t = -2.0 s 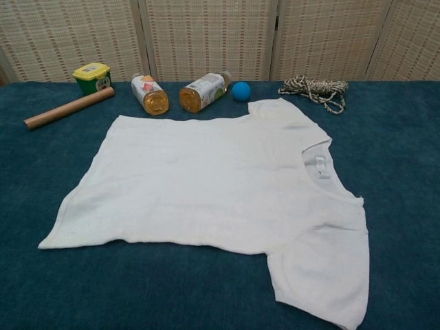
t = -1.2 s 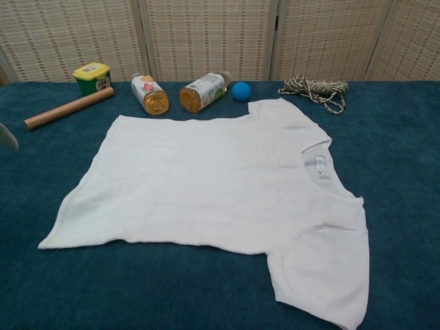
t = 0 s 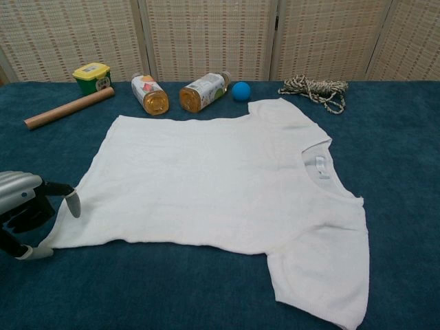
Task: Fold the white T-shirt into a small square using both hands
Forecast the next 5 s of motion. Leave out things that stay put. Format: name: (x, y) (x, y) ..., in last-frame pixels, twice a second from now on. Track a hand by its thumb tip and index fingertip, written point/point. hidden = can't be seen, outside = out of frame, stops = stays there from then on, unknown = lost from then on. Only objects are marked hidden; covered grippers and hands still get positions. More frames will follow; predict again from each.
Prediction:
left robot hand: (53, 252)/(78, 217) (58, 249)/(77, 216) (64, 240)/(76, 222) (67, 234)/(73, 226) (67, 231)/(69, 227) (66, 232)/(68, 228) (65, 232)/(66, 228) (63, 232)/(64, 228) (62, 232)/(64, 228) (61, 229)/(62, 226) (50, 222)/(51, 218)
right robot hand: outside outside outside outside outside (429, 222)/(405, 193) (398, 252)/(384, 229) (375, 263)/(366, 244) (360, 258)/(353, 246) (354, 248)/(350, 245) (367, 235)/(363, 233)

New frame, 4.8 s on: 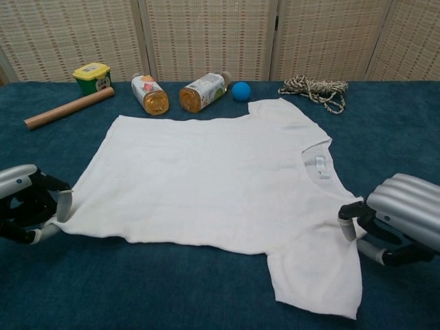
white T-shirt: (228, 192) (230, 192) (230, 199) (224, 225) (219, 245) (215, 251) (214, 241) (218, 225) (221, 216) (218, 212) (217, 209)
left robot hand: (59, 226)/(61, 221) (36, 217)/(36, 212) (0, 223)/(0, 217) outside outside outside outside (22, 208)/(23, 202) (63, 179)/(65, 175) (77, 171)/(81, 168) (82, 171)/(86, 169)
right robot hand: (356, 243)/(352, 240) (384, 224)/(379, 222) (431, 226)/(423, 222) outside outside outside outside (426, 204)/(424, 200) (390, 168)/(385, 166) (366, 159)/(361, 157) (361, 153)/(356, 151)

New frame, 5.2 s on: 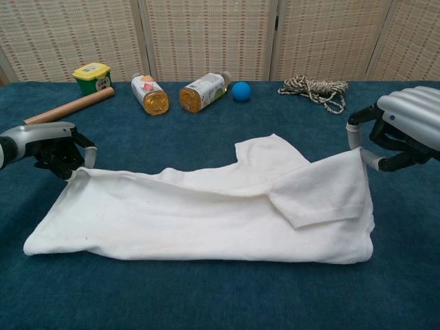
white T-shirt: (217, 207) (216, 205) (213, 204) (210, 203) (208, 203) (206, 202) stops
left robot hand: (83, 171)/(88, 169) (84, 170)/(90, 169) (82, 169)/(92, 167) (81, 165)/(92, 161) (75, 158)/(89, 151) (70, 157)/(86, 148) (68, 156)/(84, 147) (63, 155)/(79, 145) (58, 146)/(75, 135) (47, 130)/(64, 117) (39, 130)/(58, 117)
right robot hand: (360, 151)/(355, 149) (347, 148)/(343, 146) (335, 143)/(331, 141) (325, 142)/(322, 141) (319, 143)/(316, 142) (317, 142)/(314, 141) (315, 145)/(312, 143) (310, 156)/(297, 127) (313, 157)/(291, 102) (320, 152)/(298, 89) (309, 190)/(300, 165)

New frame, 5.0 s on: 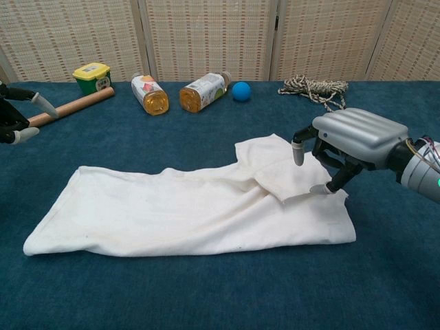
left robot hand: (39, 130)/(58, 117) (34, 133)/(54, 120) (29, 133)/(48, 121) (23, 134)/(43, 120) (21, 135)/(40, 122) (19, 138)/(39, 124) (17, 140)/(36, 126) (16, 142)/(36, 129) stops
right robot hand: (309, 190)/(300, 165) (300, 191)/(291, 178) (285, 172)/(279, 164) (269, 137)/(266, 133) (265, 122)/(263, 117) (261, 123)/(258, 119) (264, 140)/(241, 91) (274, 144)/(258, 115) (274, 148)/(264, 132) (275, 148)/(267, 134) (271, 140)/(269, 129)

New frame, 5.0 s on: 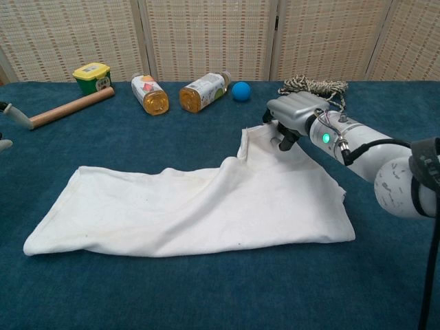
left robot hand: (12, 142)/(33, 129) (13, 144)/(34, 130) (16, 143)/(37, 129) (15, 143)/(37, 129) (12, 143)/(34, 129) (9, 156)/(32, 136) (20, 188)/(46, 159) (53, 202)/(76, 177) (47, 201)/(71, 178) (58, 204)/(83, 182) (63, 206)/(85, 188)
right robot hand: (271, 140)/(269, 129) (294, 160)/(288, 148) (302, 181)/(289, 165) (320, 199)/(289, 172) (340, 200)/(306, 170) (353, 135)/(318, 101) (385, 108)/(348, 71) (404, 111)/(367, 72) (414, 111)/(379, 72) (419, 108)/(383, 67) (423, 107)/(388, 65)

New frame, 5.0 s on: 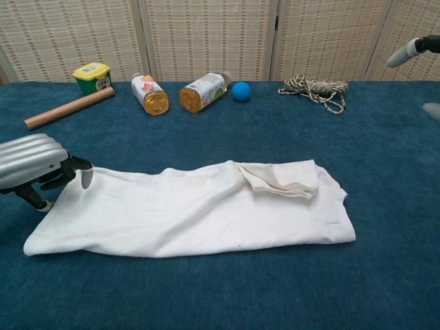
white T-shirt: (201, 206) (201, 206) (201, 206) (201, 206) (192, 206) (162, 207) (122, 205) (99, 205) (102, 203) (107, 196) (123, 197)
left robot hand: (63, 206)/(85, 188) (69, 205)/(79, 194) (77, 206)/(85, 198) (77, 202)/(83, 197) (55, 193)/(63, 186) (18, 188)/(25, 181) outside outside outside (65, 130)/(71, 126) (119, 141)/(124, 138)
right robot hand: (423, 107)/(388, 65) (424, 105)/(390, 64) (426, 102)/(393, 60) (429, 100)/(396, 59) (428, 98)/(395, 56) (420, 95)/(387, 53) (417, 94)/(384, 51) (421, 90)/(388, 46) (432, 87)/(401, 43) (439, 84)/(418, 40) (439, 84)/(434, 40)

